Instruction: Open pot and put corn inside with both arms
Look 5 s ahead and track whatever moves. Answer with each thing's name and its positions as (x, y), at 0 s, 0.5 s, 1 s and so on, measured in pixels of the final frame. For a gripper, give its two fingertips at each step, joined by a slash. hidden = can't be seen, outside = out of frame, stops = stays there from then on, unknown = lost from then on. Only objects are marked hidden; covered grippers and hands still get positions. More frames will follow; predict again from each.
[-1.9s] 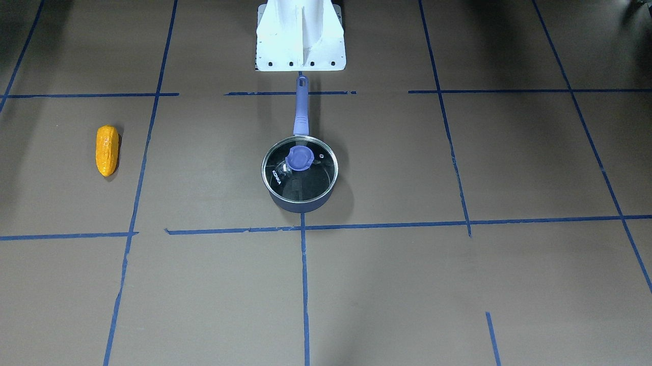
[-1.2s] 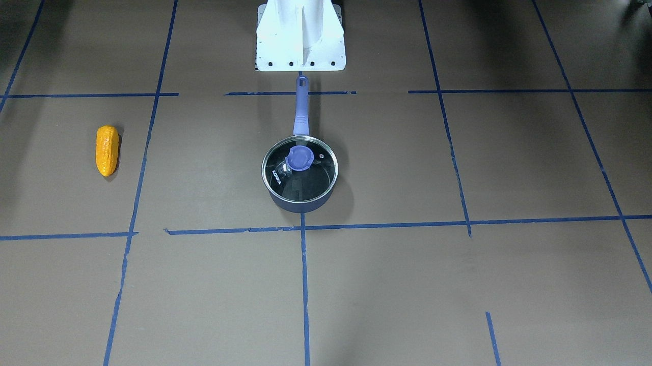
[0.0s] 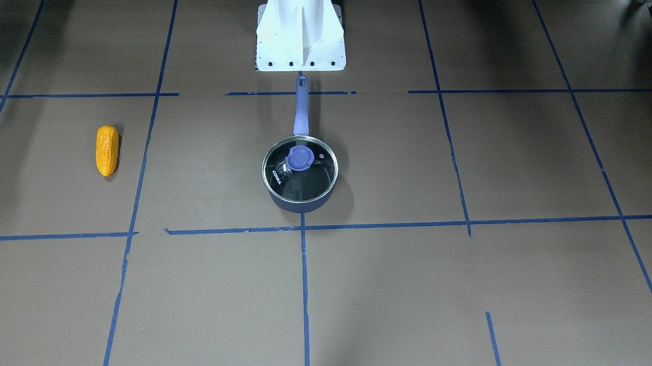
robot's left gripper: outside outside/(637, 111) (589, 112)/(549, 108) (493, 109)/(449, 107) (396, 116)/(353, 116) (343, 145)/(300, 144) (326, 162)/(285, 162) (324, 167)/(284, 167) (321, 166)/(282, 166) (318, 163)/(280, 163) (313, 164)/(287, 164)

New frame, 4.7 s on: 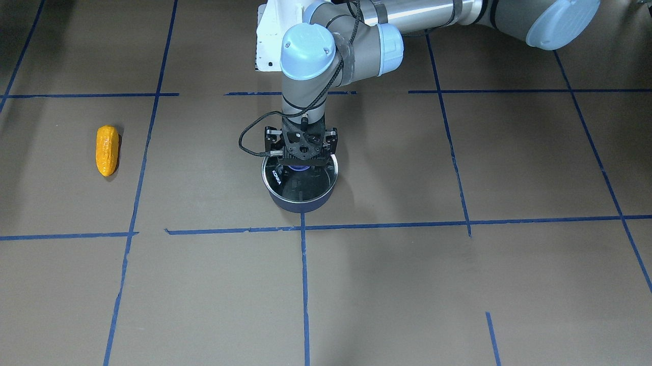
glass lid with blue knob: (300, 170) (300, 166) (301, 162) (321, 164) (350, 159) (380, 154) (405, 151) (407, 159) (408, 166) (409, 171) (408, 173)
robot's left gripper: (317, 163)/(281, 163) (313, 163)/(286, 163) (312, 153)/(284, 153) (335, 155)/(306, 155) (373, 152)/(345, 152) (407, 144)/(379, 144) (419, 144)/(392, 144) (418, 158)/(393, 158) (422, 162)/(398, 162) (421, 166)/(397, 166) (422, 167)/(398, 167)
robot's right gripper: outside outside outside outside outside outside (24, 155)/outside (86, 158)/(50, 157) (113, 156)/(77, 155) (120, 155)/(85, 154) (122, 154)/(86, 153)

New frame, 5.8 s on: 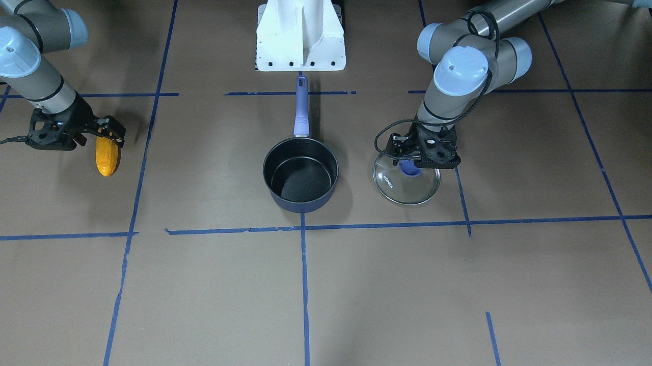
yellow corn cob: (107, 149) (108, 149) (109, 148) (110, 147) (127, 148) (180, 150) (240, 151) (272, 157) (294, 162) (296, 168) (298, 175)
robot's left gripper: (424, 165)/(396, 165) (427, 164)/(393, 164) (428, 164)/(393, 164) (426, 158)/(391, 156) (448, 155)/(412, 154) (487, 158)/(451, 160) (561, 164)/(523, 162) (635, 156)/(595, 151) outside/(633, 137) outside/(651, 123) outside
robot's right gripper: (122, 147)/(87, 145) (123, 145)/(89, 143) (123, 147)/(95, 146) (121, 145)/(106, 145) (133, 143)/(117, 143) (186, 145)/(169, 146) (249, 149)/(232, 150) (294, 151)/(277, 152) (310, 161)/(292, 161) (323, 155)/(283, 156) (267, 150)/(225, 152)

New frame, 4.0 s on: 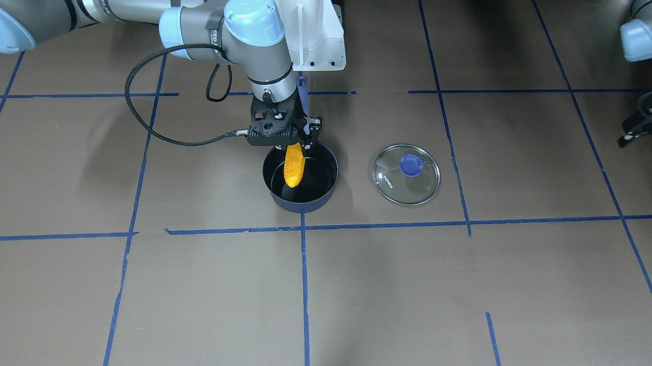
yellow corn cob: (294, 162) (296, 169) (298, 175) stops
robot's left gripper: outside/(634, 136) outside/(651, 123) outside outside outside outside stops
robot's right gripper: (310, 161)/(292, 161) (323, 155)/(283, 156) (263, 150)/(221, 153) (139, 167)/(93, 175) (43, 170)/outside outside outside outside stops

